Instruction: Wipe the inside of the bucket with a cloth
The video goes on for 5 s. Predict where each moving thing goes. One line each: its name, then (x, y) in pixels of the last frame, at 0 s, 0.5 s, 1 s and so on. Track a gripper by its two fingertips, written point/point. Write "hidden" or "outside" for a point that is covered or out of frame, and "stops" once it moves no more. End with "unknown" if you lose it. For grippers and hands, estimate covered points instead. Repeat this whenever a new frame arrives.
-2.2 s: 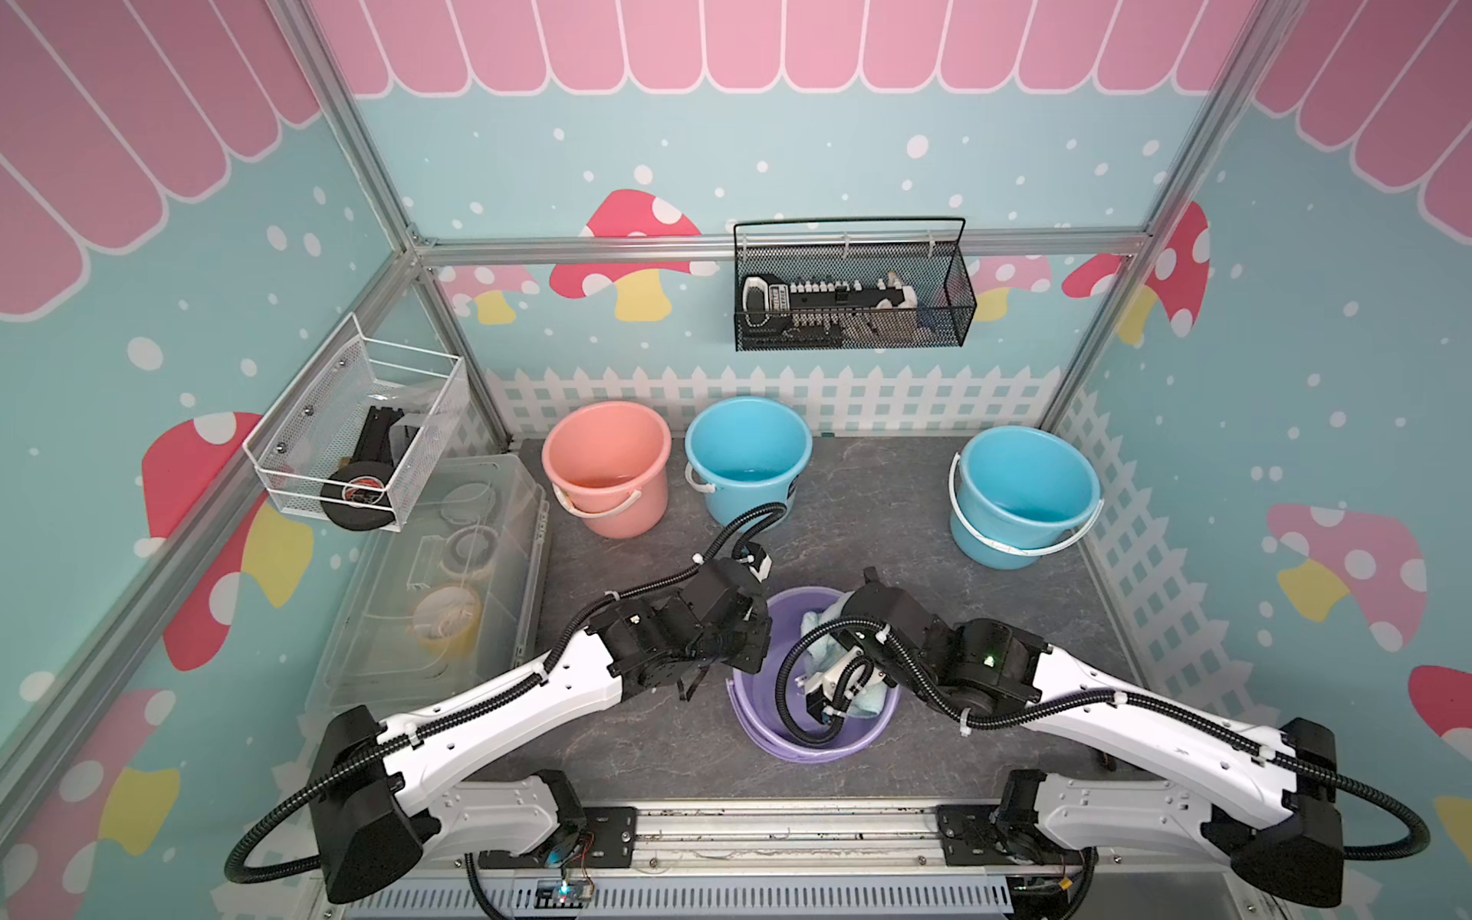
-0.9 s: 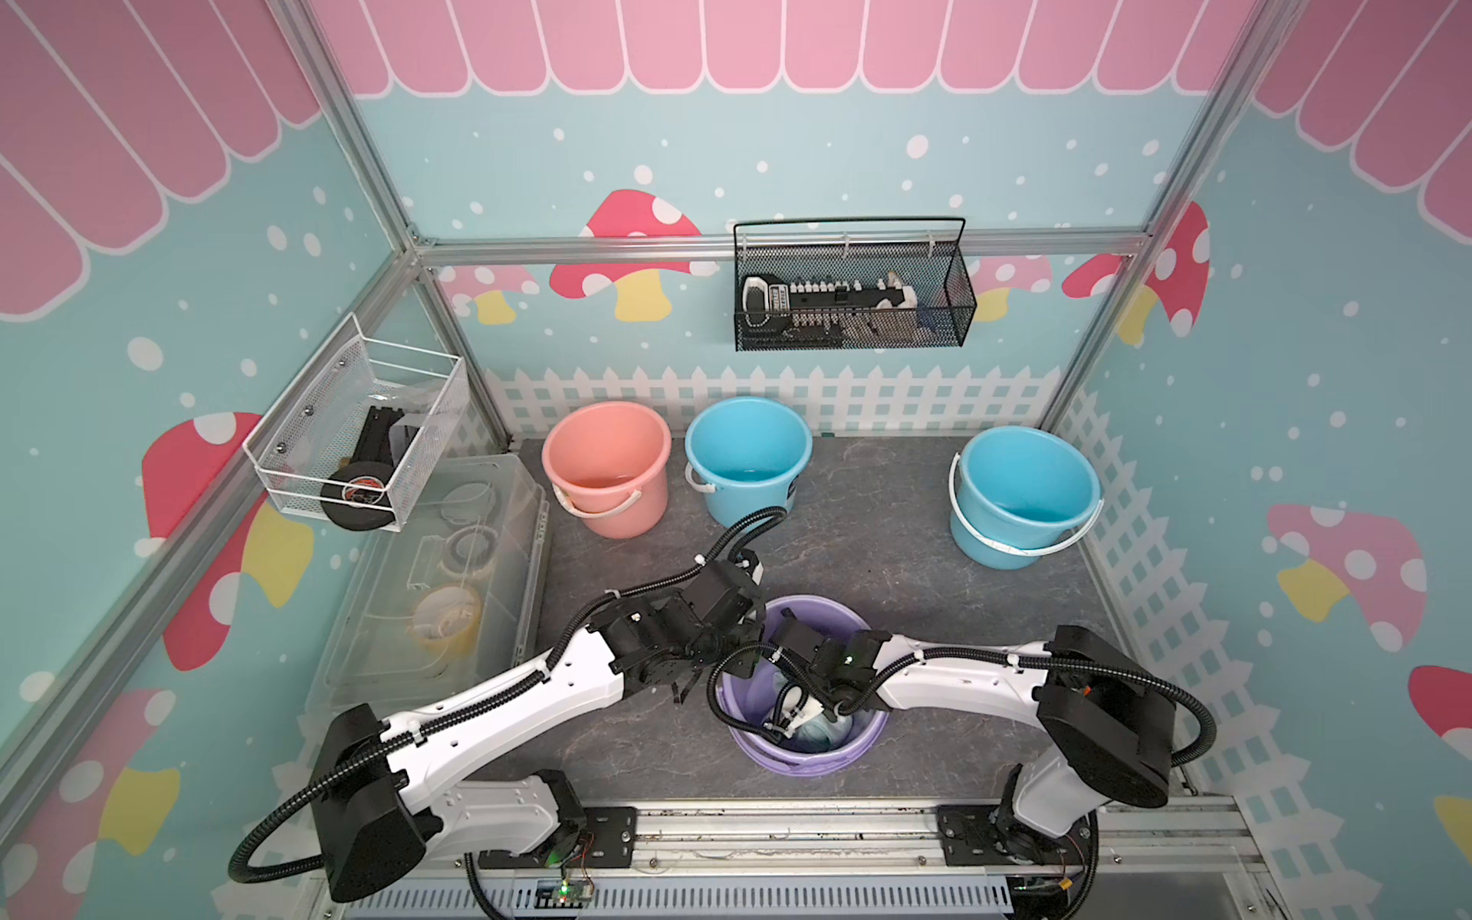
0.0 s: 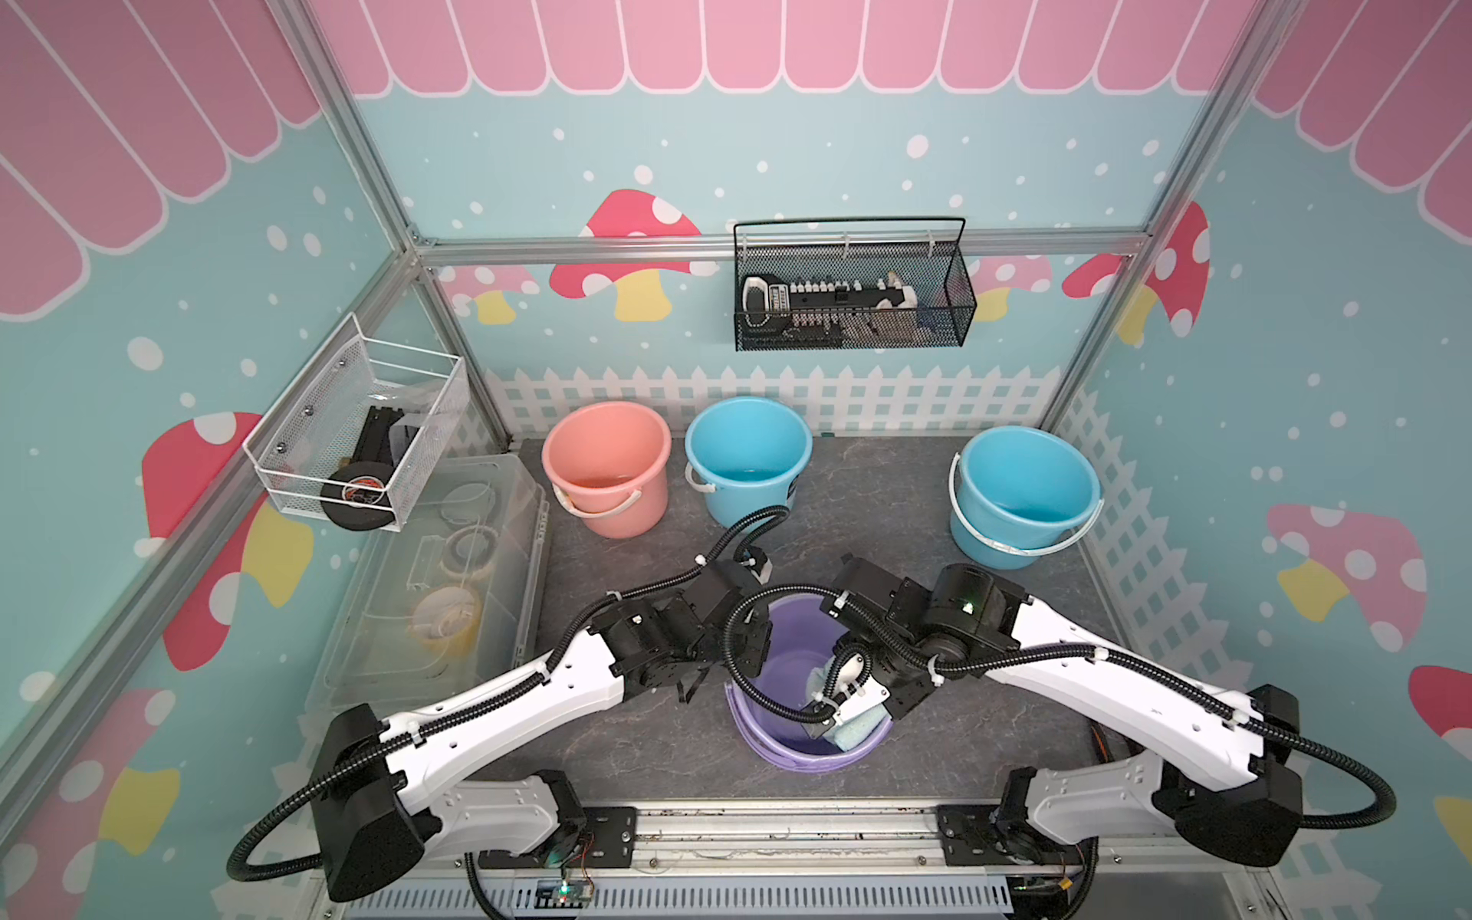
purple bucket: (810, 681) (812, 683) (814, 685) (812, 685) (807, 660) (810, 654) (811, 650) (805, 647) (805, 657) (810, 658) (807, 642)
pale green cloth: (844, 708) (833, 727) (811, 721) (796, 711) (803, 697) (801, 691) (798, 687) (792, 681) (789, 688) (787, 682) (779, 659)
robot's left gripper: (760, 633)/(765, 635) (762, 632)/(767, 635) (766, 632)/(771, 634) (761, 634)/(766, 636) (756, 618)/(761, 620) (757, 612)/(762, 613) (760, 612)/(764, 614) (748, 612)/(753, 613) (748, 617)/(753, 618) (756, 616)/(760, 617) (753, 605)/(758, 606)
robot's right gripper: (857, 683)/(856, 681) (853, 718)/(851, 716) (831, 738)/(829, 737) (801, 740)/(799, 738) (810, 699)/(810, 697) (820, 683)/(821, 681) (802, 700)/(803, 699) (794, 697)/(795, 696) (781, 719)/(782, 718) (769, 695)/(770, 695) (757, 658)/(758, 658)

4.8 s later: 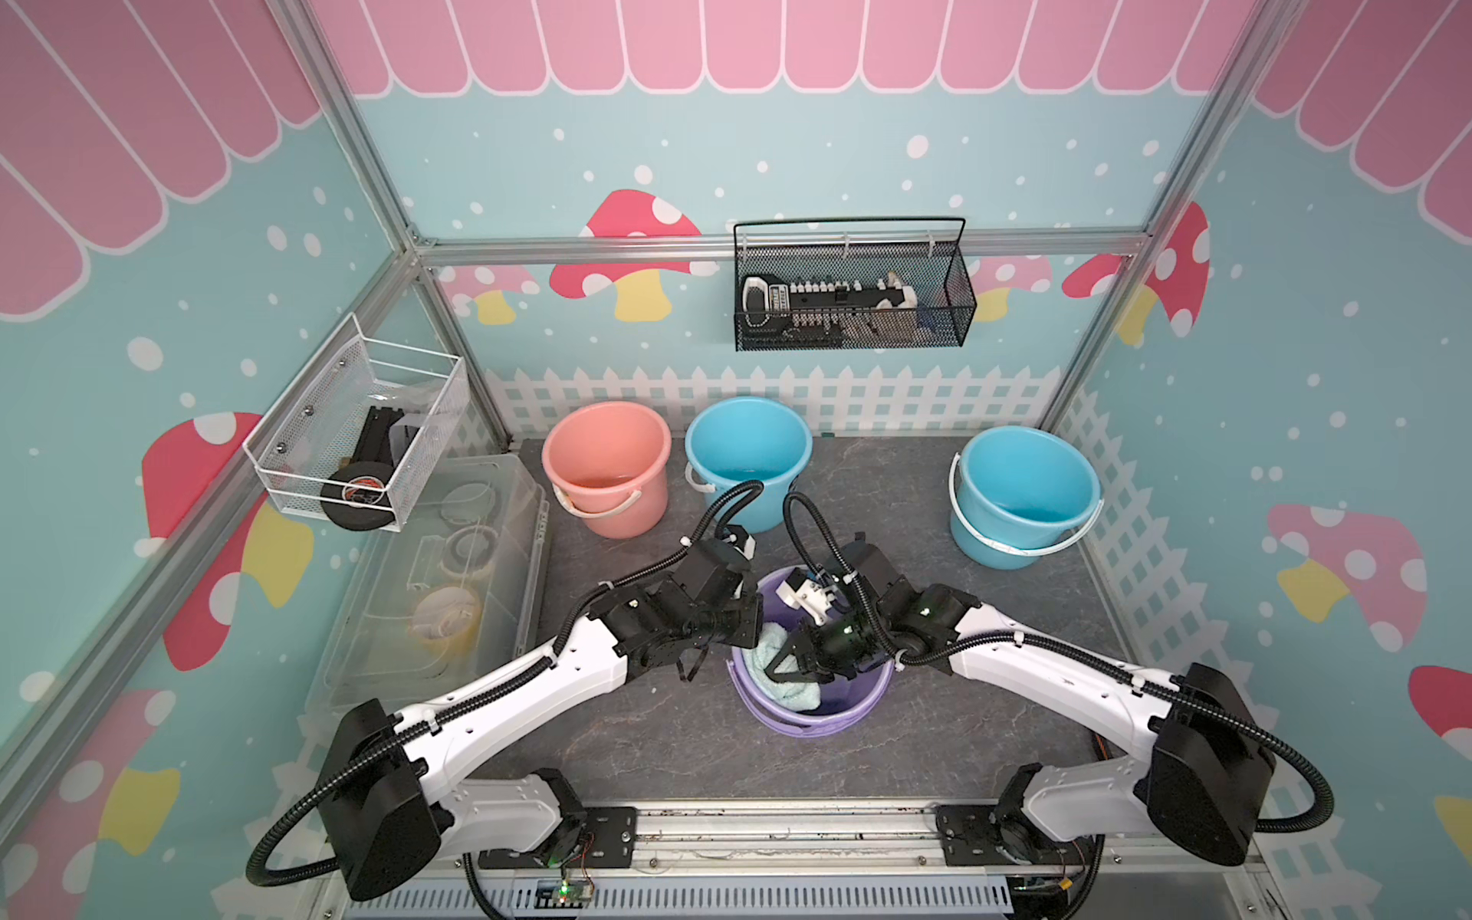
purple bucket: (812, 651) (802, 628) (801, 612) (816, 617) (823, 642) (830, 658) stops
pale green cloth: (784, 669) (774, 644) (781, 627) (787, 617) (803, 584) (814, 589) (829, 653) (824, 675) (830, 685) (829, 662) (818, 634)
robot's right gripper: (765, 674)/(766, 675) (752, 651)/(753, 651) (751, 641)/(752, 641) (772, 608)/(773, 608) (806, 579)/(807, 577) (815, 591)/(814, 589) (812, 617)/(811, 615) (807, 656)/(805, 655) (800, 682)/(799, 681) (808, 636)/(807, 635) (804, 604)/(802, 603)

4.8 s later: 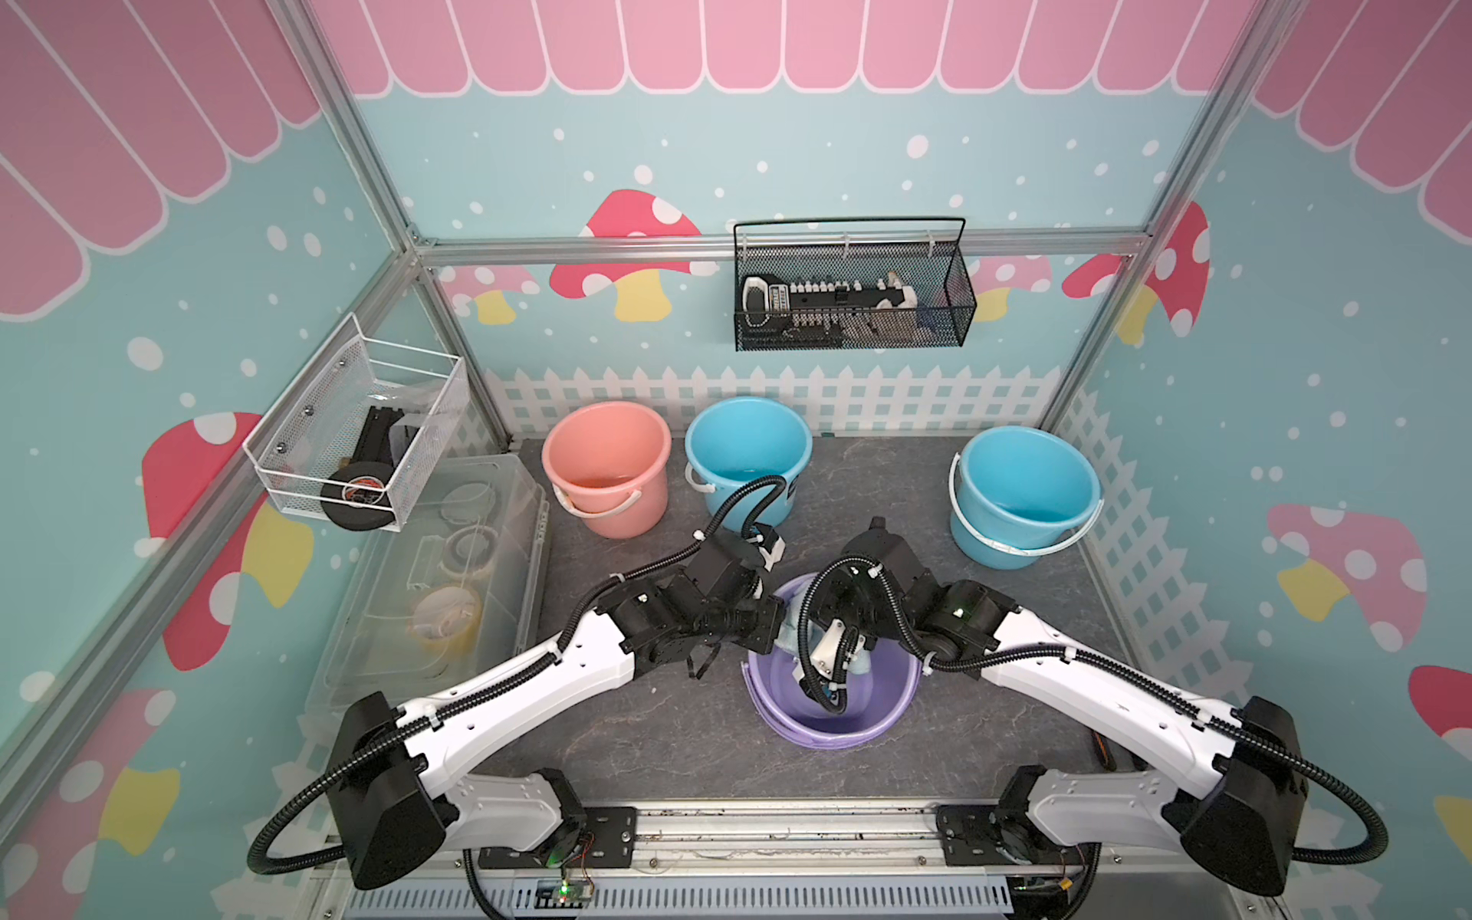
pale green cloth: (821, 637) (811, 629) (846, 656) (821, 700) (781, 686) (798, 643) (844, 665) (828, 699) (823, 694) (826, 663) (847, 664)
robot's right gripper: (805, 603)/(804, 602) (791, 617)/(790, 617) (853, 619)/(852, 618) (853, 716)/(852, 715) (772, 695)/(770, 693) (804, 609)/(803, 607) (874, 625)/(873, 624) (880, 704)/(879, 703) (817, 713)/(815, 711) (802, 636)/(801, 635) (863, 615)/(862, 614)

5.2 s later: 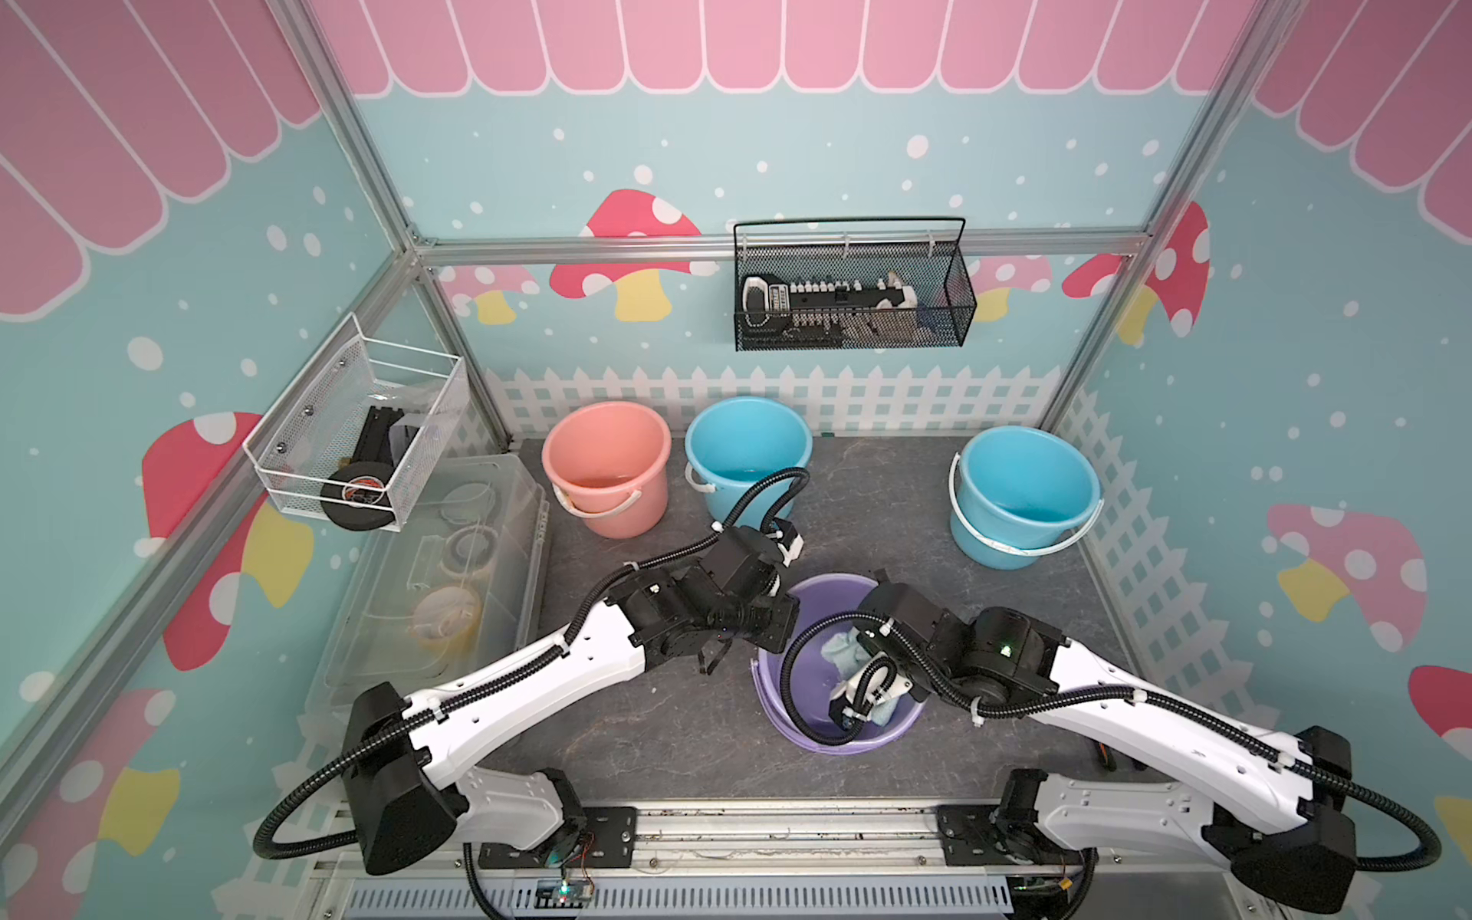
purple bucket: (839, 665) (834, 671) (834, 667) (838, 660) (858, 637) (898, 591) (895, 534) (881, 474) stops
pale green cloth: (860, 676) (836, 714) (800, 698) (800, 663) (854, 620) (918, 571) (949, 532) (971, 495) (960, 496) (904, 512) (845, 518)
robot's left gripper: (791, 612)/(796, 614) (787, 616)/(792, 618) (785, 615)/(790, 617) (786, 603)/(791, 605) (795, 601)/(800, 603) (856, 551)/(861, 553) (836, 472)/(841, 471) (823, 457)/(830, 454) (819, 449)/(841, 443) (788, 439)/(831, 436) (796, 474)/(849, 502)
robot's right gripper: (879, 638)/(878, 636) (872, 714)/(870, 712) (807, 724)/(805, 722) (793, 647)/(792, 645) (869, 601)/(868, 599) (945, 555)/(946, 553) (1022, 478)/(1024, 477) (1013, 472)/(1016, 471) (1001, 468)/(1003, 467) (936, 475)/(938, 474) (855, 477)/(857, 476)

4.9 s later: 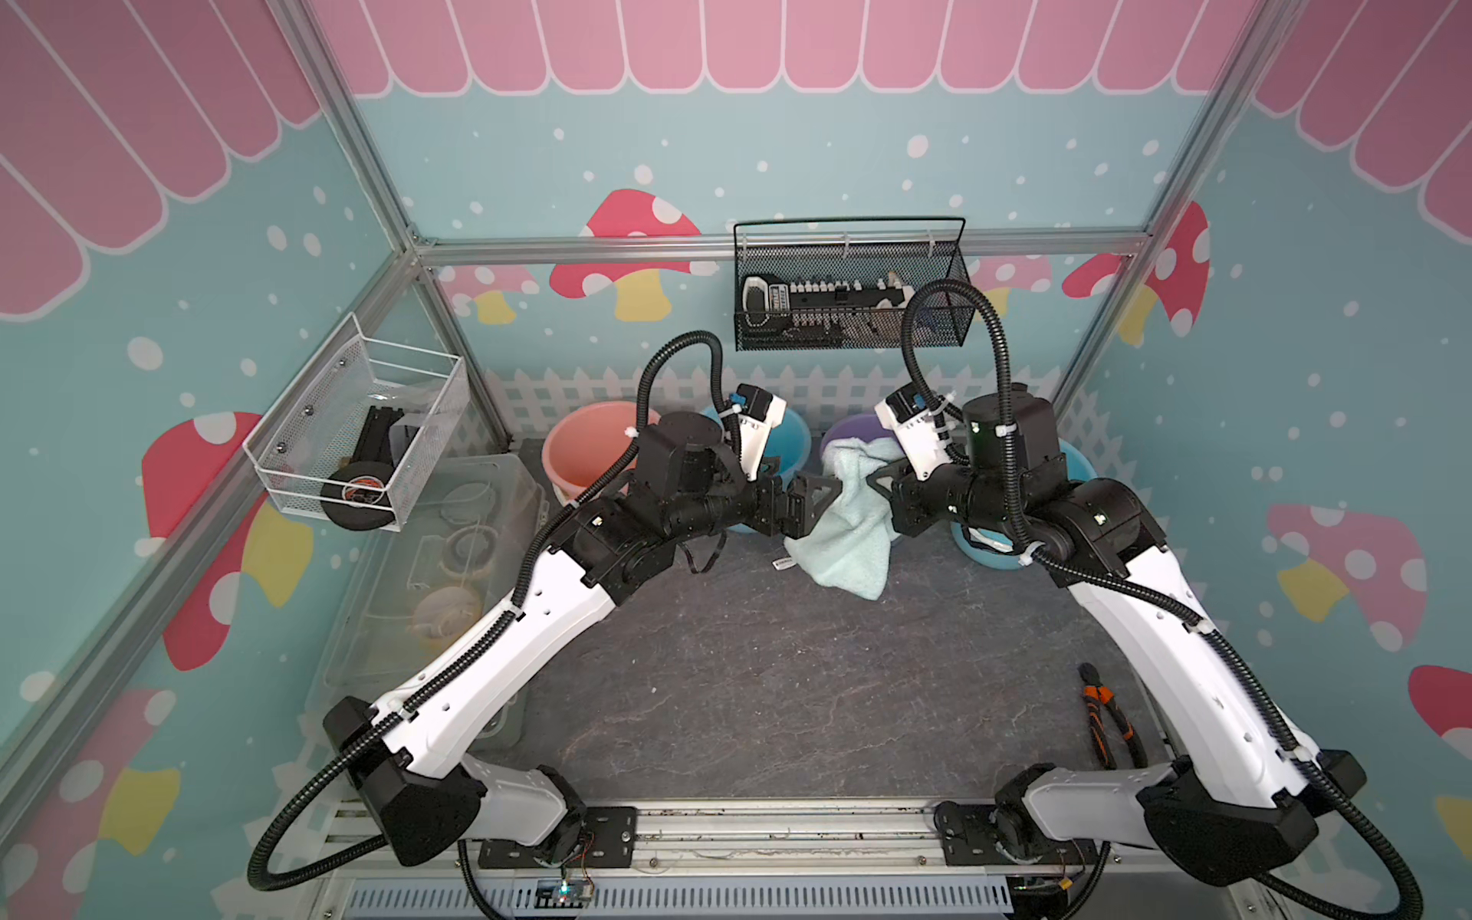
blue bucket with white handle: (1023, 497) (1023, 497) (1023, 497) (1023, 497) (1021, 497) (1026, 524) (1030, 552) (891, 588) (805, 615) (784, 623) (784, 623)
pale green cloth: (849, 520) (830, 513) (833, 515) (803, 517) (791, 524) (779, 520) (766, 515) (748, 507) (743, 505) (763, 520) (792, 544)
robot's left gripper: (783, 467)/(839, 489) (832, 502)/(856, 518) (837, 504)/(838, 505) (805, 510)/(806, 511) (794, 516)/(795, 517) (789, 516)/(791, 517) (766, 505)/(768, 506) (745, 492)/(747, 493) (737, 493)/(739, 493) (759, 507)/(761, 507) (794, 536)/(796, 536)
robot's right gripper: (870, 476)/(871, 475) (835, 474)/(837, 473) (867, 468)/(904, 461) (1013, 467)/(1051, 509) (1026, 505)/(1040, 541) (1059, 555)/(1061, 561) (1070, 601)/(1073, 608) (937, 607)/(943, 610) (843, 605)/(849, 605) (839, 584)/(873, 582) (845, 556)/(875, 517)

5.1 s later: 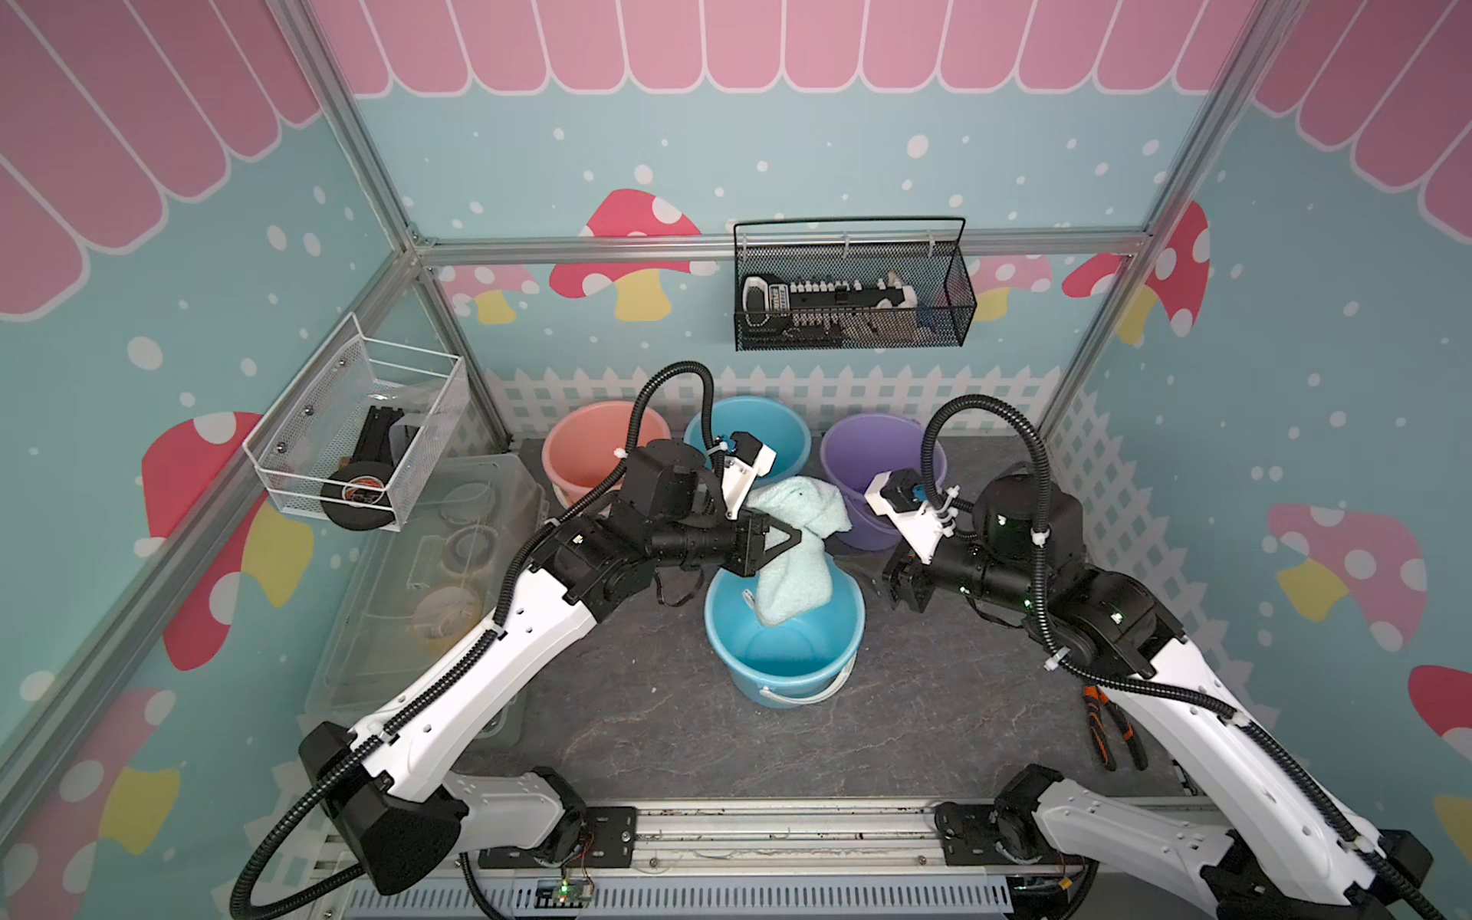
pale green cloth: (796, 547) (796, 566) (787, 565) (781, 555) (784, 549) (796, 561) (797, 588) (788, 600) (778, 611) (773, 628) (787, 672)
robot's left gripper: (796, 538)/(798, 538) (806, 554)/(807, 555) (803, 553)/(804, 553) (744, 531)/(761, 535) (683, 546)/(706, 541) (704, 599)/(729, 593) (719, 609)/(725, 608) (735, 597)/(741, 598) (732, 599)/(739, 601) (725, 602)/(732, 604) (721, 617)/(727, 618)
robot's right gripper: (836, 557)/(864, 512) (801, 568)/(813, 500) (790, 560)/(793, 534) (792, 542)/(792, 539) (805, 535)/(805, 533) (813, 549)/(814, 547) (808, 573)/(809, 571) (782, 603)/(781, 601) (773, 595)/(772, 594) (796, 614)/(795, 612) (783, 681)/(781, 679)

